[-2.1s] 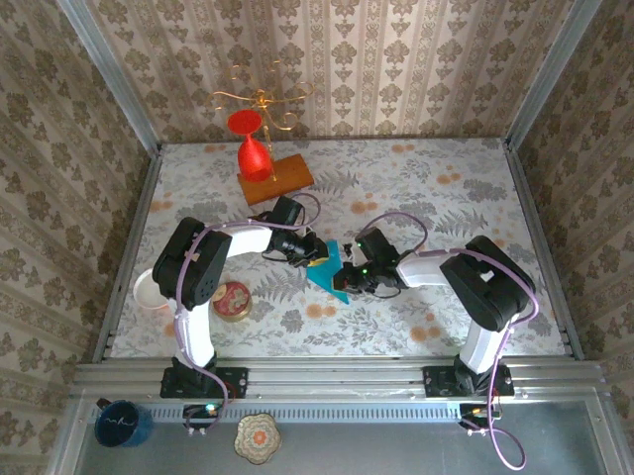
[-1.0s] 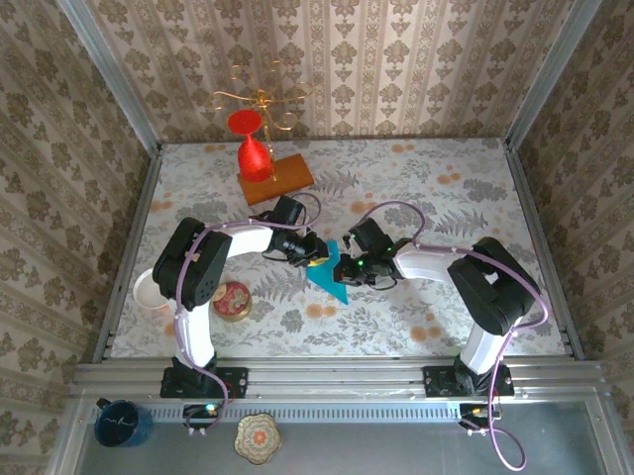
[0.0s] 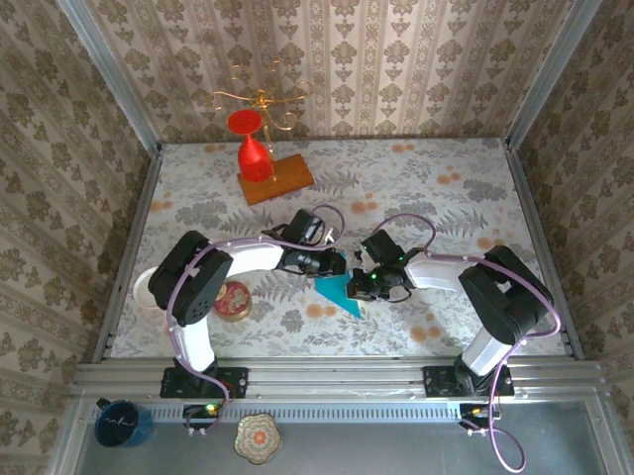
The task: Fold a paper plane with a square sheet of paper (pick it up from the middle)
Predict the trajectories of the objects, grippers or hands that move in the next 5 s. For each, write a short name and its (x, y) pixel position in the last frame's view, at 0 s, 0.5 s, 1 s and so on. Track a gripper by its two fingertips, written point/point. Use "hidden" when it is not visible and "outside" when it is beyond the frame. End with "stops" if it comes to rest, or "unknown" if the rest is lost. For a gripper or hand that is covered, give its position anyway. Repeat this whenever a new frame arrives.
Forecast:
blue folded paper: (338, 284) (338, 284) (340, 283) (341, 282) (343, 282) (338, 264) (332, 241) (329, 219) (332, 219) (325, 215) (301, 221)
robot's left gripper: (340, 272)/(345, 271) (330, 267)/(335, 266) (311, 250)/(315, 249) (312, 261)/(323, 257) (323, 270)/(334, 264) (317, 269)/(328, 261) (325, 242)/(335, 235) (335, 238)/(340, 233) (338, 235)/(340, 233) (327, 234)/(329, 234) (310, 241)/(312, 242)
robot's right gripper: (350, 295)/(351, 295) (353, 296)/(353, 296) (353, 296)/(354, 296) (353, 267)/(363, 269) (354, 275)/(361, 277) (348, 269)/(348, 269) (339, 231)/(340, 231) (339, 214)/(339, 214) (342, 213)/(342, 214) (371, 211)/(379, 220) (413, 221)/(429, 230)

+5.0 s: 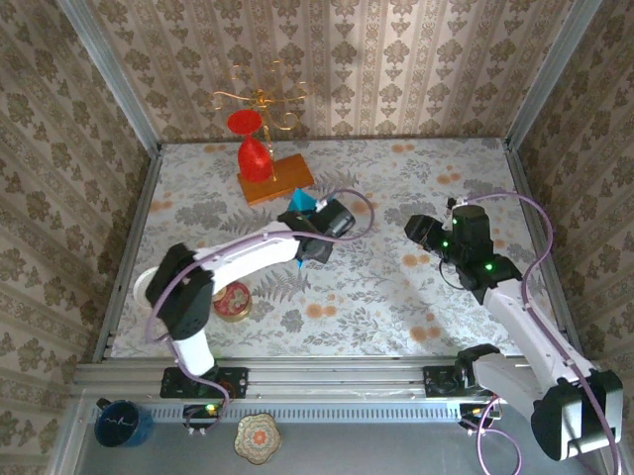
blue folded paper: (301, 221) (307, 231) (314, 241) (320, 251) (319, 251) (321, 253) (325, 258) stops
robot's left gripper: (310, 241)/(312, 242) (306, 252)/(309, 255) (319, 260)/(328, 268) (306, 255)/(321, 258) (298, 254)/(313, 254) (300, 257)/(313, 255) (306, 270)/(316, 264) (307, 271)/(316, 264) (309, 262)/(318, 255) (306, 267)/(315, 259) (305, 267)/(313, 259)
robot's right gripper: (412, 221)/(428, 230) (425, 236)/(441, 246) (425, 236)/(440, 247) (416, 239)/(430, 251) (406, 239)/(420, 251) (373, 256)/(388, 266) (347, 276)/(357, 285) (336, 272)/(341, 277) (336, 272)/(341, 278) (333, 270)/(339, 276) (330, 269)/(334, 275)

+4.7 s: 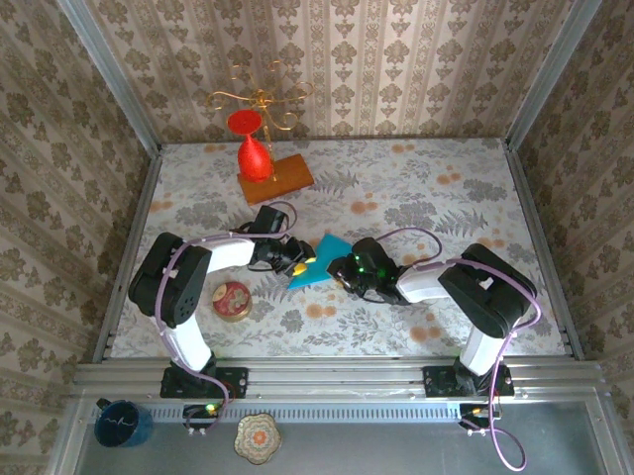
blue folded paper: (322, 261) (329, 257) (337, 253) (344, 249) (353, 248) (351, 248) (353, 255) (354, 256) (352, 256) (349, 253) (347, 250)
robot's left gripper: (305, 267)/(314, 259) (305, 266)/(313, 259) (303, 263)/(319, 255) (319, 259)/(339, 273) (336, 264)/(348, 279) (340, 266)/(347, 274) (343, 269)/(344, 270) (342, 269)/(343, 269) (347, 270)/(347, 270) (346, 268)/(346, 268) (342, 263)/(342, 263)
robot's right gripper: (330, 269)/(335, 275) (332, 271)/(335, 275) (340, 263)/(340, 264) (358, 258)/(359, 259) (362, 256)/(362, 257) (361, 255)/(361, 256) (360, 251)/(365, 260) (376, 247)/(385, 263) (372, 253)/(388, 264) (363, 260)/(380, 269) (350, 254)/(366, 261)

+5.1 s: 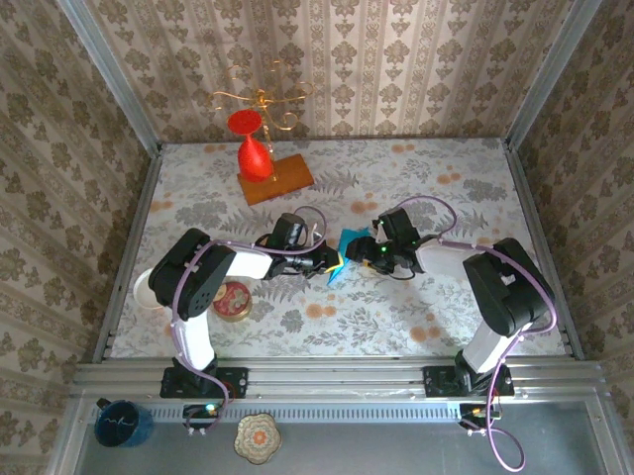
robot's left gripper: (342, 263)/(342, 262) (341, 265)/(341, 264) (341, 265)/(341, 265) (340, 265)/(340, 265) (335, 269)/(340, 265) (323, 271)/(335, 266) (325, 273)/(339, 271) (325, 277)/(336, 276) (325, 277)/(331, 277) stops

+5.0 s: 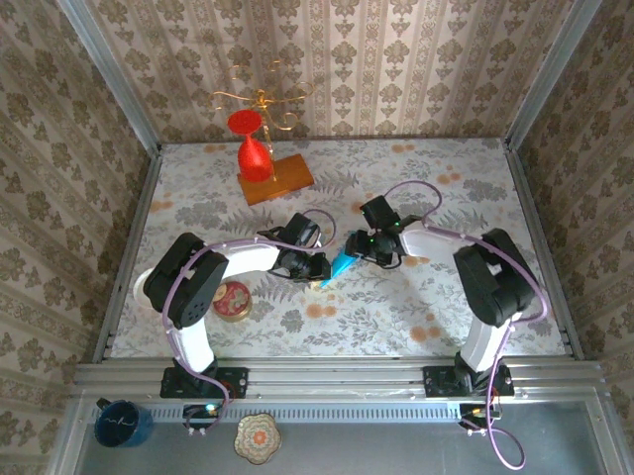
robot's left gripper: (324, 278)/(329, 277) (324, 278)/(328, 277) (325, 278)/(328, 277) (325, 278)/(327, 277) (325, 278)/(327, 277) (325, 278)/(327, 277) (322, 280)/(325, 281) (334, 266)/(335, 266) (334, 268)/(334, 268) (332, 272)/(332, 272) (331, 273)/(332, 273)
robot's right gripper: (352, 250)/(369, 255) (339, 251)/(347, 253) (335, 253)/(339, 255) (340, 254)/(345, 255) (342, 255)/(347, 256) (344, 257)/(348, 258) (343, 256)/(347, 258) (340, 257)/(343, 258) (340, 257)/(342, 258) (341, 256)/(343, 257) (362, 245)/(364, 246)

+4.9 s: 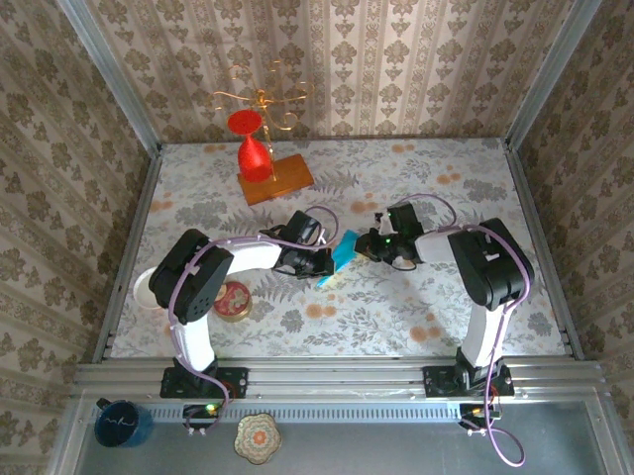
robot's right gripper: (356, 248)/(358, 249) (382, 233)/(385, 235) (352, 250)/(353, 250) (337, 255)/(338, 255) (339, 258)/(340, 258) (354, 250)/(355, 250) (379, 238)/(379, 238) (359, 242)/(360, 243) (343, 258)/(344, 258) (342, 254)/(342, 255) (339, 255)/(339, 255)

